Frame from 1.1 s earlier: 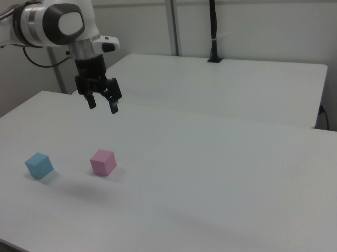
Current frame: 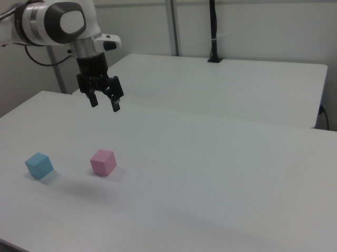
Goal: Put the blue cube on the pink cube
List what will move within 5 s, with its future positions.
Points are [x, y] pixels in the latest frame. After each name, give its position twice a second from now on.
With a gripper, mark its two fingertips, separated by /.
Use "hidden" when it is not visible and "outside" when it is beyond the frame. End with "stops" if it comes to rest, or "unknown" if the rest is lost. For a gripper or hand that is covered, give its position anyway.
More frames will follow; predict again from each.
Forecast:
blue cube: [39, 166] [39, 166] [39, 166] [39, 166] [39, 166] [45, 161] [66, 140] [87, 121] [98, 137] [101, 145] [101, 147]
gripper: [116, 111]/[96, 107] [93, 110]/[73, 107] [57, 125]/[37, 123] [49, 150]/[30, 148] [44, 161]/[25, 160] [43, 168]/[31, 167] [54, 140]/[42, 139] [93, 124]/[80, 123] [105, 141]/[92, 140] [107, 151]/[94, 150] [107, 151]/[91, 151]

